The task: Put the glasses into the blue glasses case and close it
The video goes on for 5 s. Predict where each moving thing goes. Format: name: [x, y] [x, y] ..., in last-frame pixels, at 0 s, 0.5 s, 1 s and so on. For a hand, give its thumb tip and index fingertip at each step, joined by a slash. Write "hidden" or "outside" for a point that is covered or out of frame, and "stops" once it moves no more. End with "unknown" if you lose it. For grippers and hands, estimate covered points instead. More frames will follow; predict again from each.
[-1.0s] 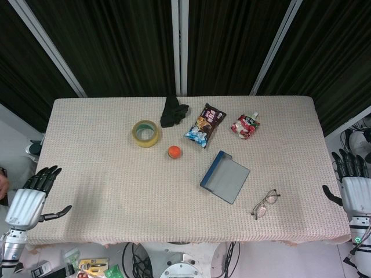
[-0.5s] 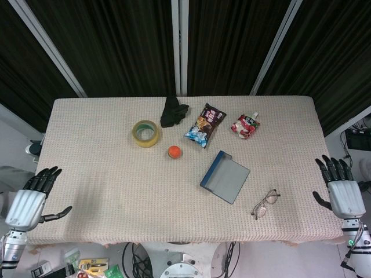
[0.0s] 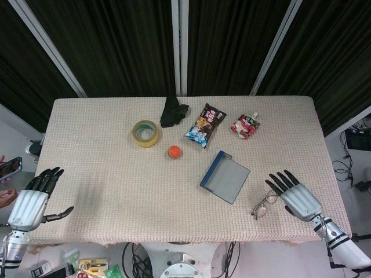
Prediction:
wire-frame glasses: [265, 204] [265, 204] [265, 204] [265, 204] [266, 204] [261, 199] [240, 186] [225, 178] [220, 176] stops
left robot hand: [74, 207]/[64, 170] [71, 208]/[61, 171] [69, 208]/[58, 171] [67, 208]/[56, 171] [66, 208]/[55, 171] [65, 208]/[54, 171] [61, 208]/[50, 171] [57, 208]/[44, 171] [54, 208]/[40, 172] [55, 209]/[42, 172] [58, 210]/[46, 173]
right robot hand: [285, 207]/[265, 181] [263, 195]/[255, 178] [254, 191]/[249, 177] [255, 192]/[248, 177] [257, 192]/[249, 176] [253, 188]/[246, 172] [234, 176]/[227, 159] [220, 168]/[212, 151] [217, 167]/[208, 150] [224, 171]/[211, 154] [238, 180]/[221, 163]
human hand: [12, 190]/[4, 156] [12, 190]/[5, 165] [8, 192]/[8, 171] [4, 192]/[10, 173] [3, 190]/[10, 172] [2, 188]/[10, 172] [7, 178]/[12, 174] [11, 170]/[14, 174] stops

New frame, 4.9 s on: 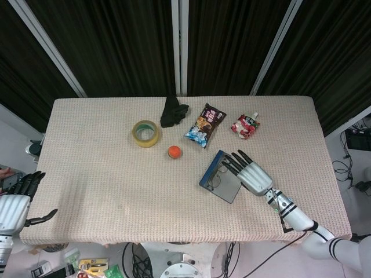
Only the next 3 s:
wire-frame glasses: [218, 175] [218, 175] [212, 171] [211, 170] [233, 178] [238, 184] hidden
blue glasses case: [224, 177] [224, 177] [217, 174] [215, 171] [235, 178] [238, 184] [235, 184]
right robot hand: [239, 180]/[222, 162] [235, 182]/[218, 167] [230, 185]/[212, 167] [220, 172]/[214, 157] [245, 174]/[239, 157] [245, 177]/[236, 158] [237, 179]/[224, 160]

